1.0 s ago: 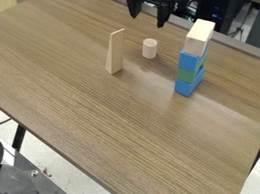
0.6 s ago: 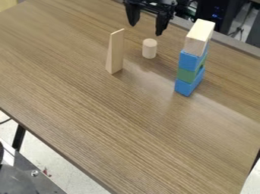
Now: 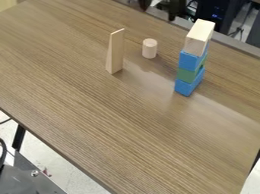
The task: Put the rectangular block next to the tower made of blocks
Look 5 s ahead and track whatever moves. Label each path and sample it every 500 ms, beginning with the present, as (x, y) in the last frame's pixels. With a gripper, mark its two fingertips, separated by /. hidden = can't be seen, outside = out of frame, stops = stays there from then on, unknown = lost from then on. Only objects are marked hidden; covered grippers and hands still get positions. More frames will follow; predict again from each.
plain wooden rectangular block: (199, 37) (199, 37) (199, 37) (199, 37) (199, 37) (199, 37) (198, 37) (198, 37) (197, 37) (206, 30) (230, 40)
black robot gripper: (144, 11)/(171, 21) outside outside (180, 2)/(214, 14) (180, 10)/(215, 22) (181, 18)/(215, 29) (181, 24)/(213, 34) (182, 29)/(211, 39) (183, 35)/(209, 44) (194, 31)/(218, 40) (218, 37)/(240, 51)

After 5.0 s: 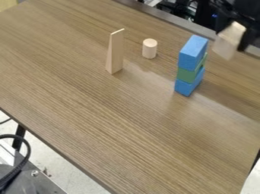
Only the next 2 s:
plain wooden rectangular block: (230, 40) (237, 75) (233, 94) (232, 94) (230, 95)
black robot gripper: (218, 37)/(240, 51) (225, 73)/(247, 86) (221, 92)/(243, 102) (216, 87)/(242, 99) (211, 82)/(242, 96)

